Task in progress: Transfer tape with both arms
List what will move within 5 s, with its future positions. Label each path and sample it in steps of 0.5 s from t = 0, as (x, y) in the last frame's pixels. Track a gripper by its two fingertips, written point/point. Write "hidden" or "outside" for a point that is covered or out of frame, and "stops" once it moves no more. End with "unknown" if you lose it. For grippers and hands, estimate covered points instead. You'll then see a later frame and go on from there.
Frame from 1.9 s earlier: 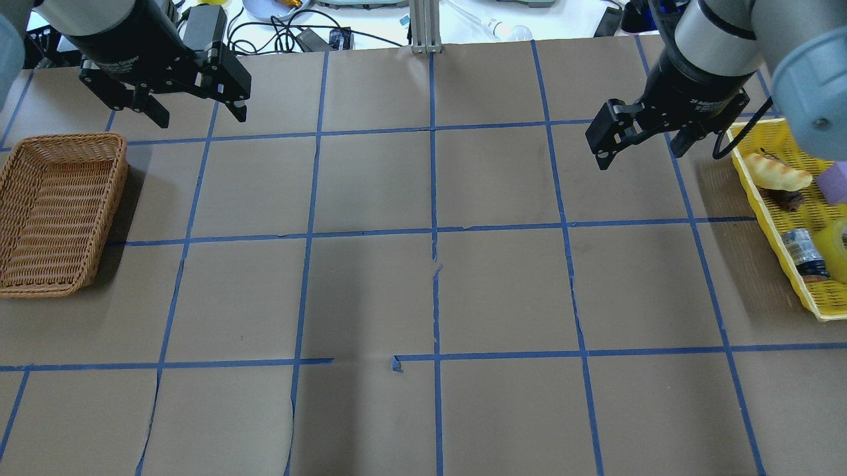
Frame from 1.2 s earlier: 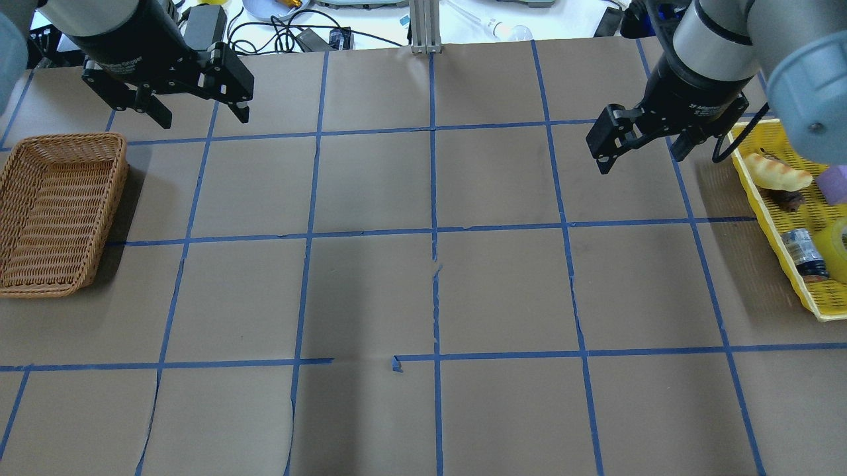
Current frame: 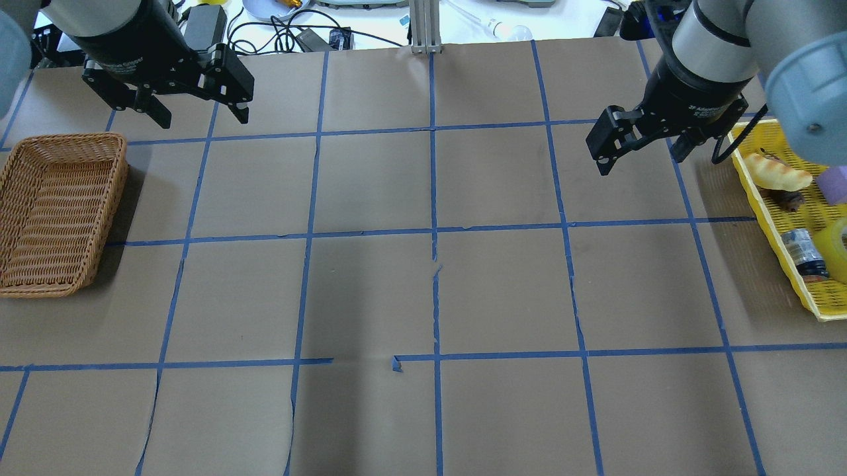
robot's right gripper: (604, 169)/(672, 158) (603, 169)/(672, 157) (605, 170)/(673, 158) (604, 174)/(672, 163) (650, 162)/(715, 153) (787, 158)/(840, 137) outside outside (844, 268)/outside outside outside

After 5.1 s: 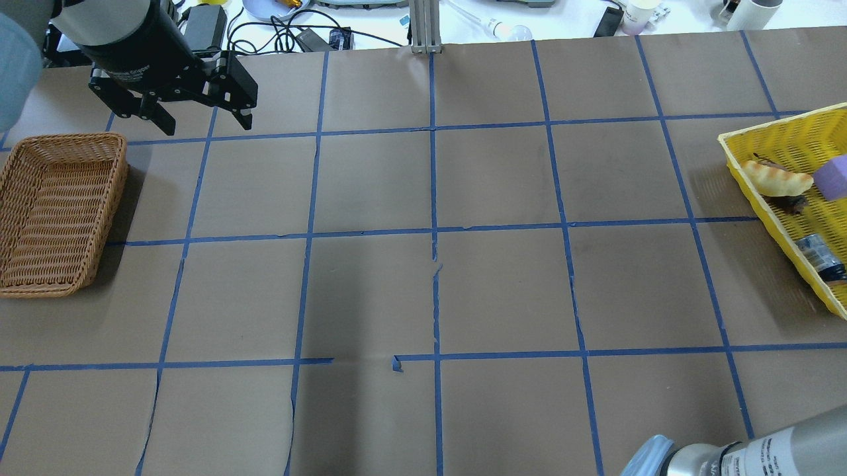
yellow tape roll: hidden hidden (648, 175) (524, 179) (463, 198) (436, 207) stops
robot's left gripper: (177, 129)/(247, 123) (177, 130)/(247, 124) (174, 129)/(244, 123) (172, 128)/(242, 122) (172, 128)/(243, 122) (181, 123)/(249, 116) (203, 118)/(267, 109) (268, 133)/(327, 123) (358, 178)/(406, 171) (389, 206)/(430, 201) (405, 213)/(423, 211)
robot's right gripper: outside (814, 211)/(827, 208) (612, 170)/(625, 169) (456, 167)/(467, 170) (420, 189)/(430, 193) (408, 188)/(424, 196) (427, 149)/(473, 166) (558, 114)/(617, 120) (640, 129)/(711, 129) (608, 151)/(679, 150) (603, 152)/(674, 151)

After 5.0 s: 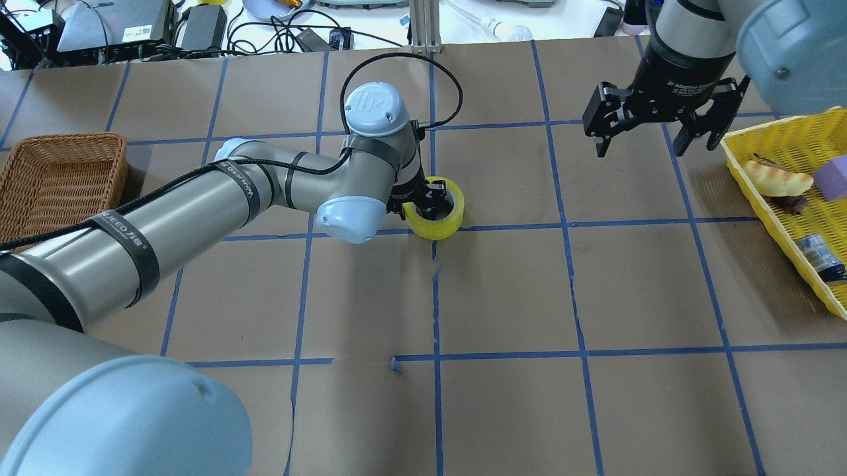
yellow tape roll: (434, 208) (402, 186) (281, 156) (151, 153) (57, 161) (64, 179) (70, 192) stops
robot's left gripper: (404, 213)/(424, 211) (377, 190)/(387, 188) (256, 153)/(267, 153) (116, 147)/(127, 148) (15, 148)/(25, 151) (36, 166)/(45, 169) (22, 165)/(49, 174) (49, 111)/(83, 122) (160, 106)/(206, 110) (213, 146)/(268, 144) (190, 144)/(249, 140)
robot's right gripper: (603, 152)/(674, 151) (604, 145)/(675, 143) (614, 143)/(687, 139) (616, 144)/(688, 140) (615, 144)/(687, 139) (614, 144)/(686, 140) (607, 143)/(680, 139) (601, 145)/(674, 142) stops

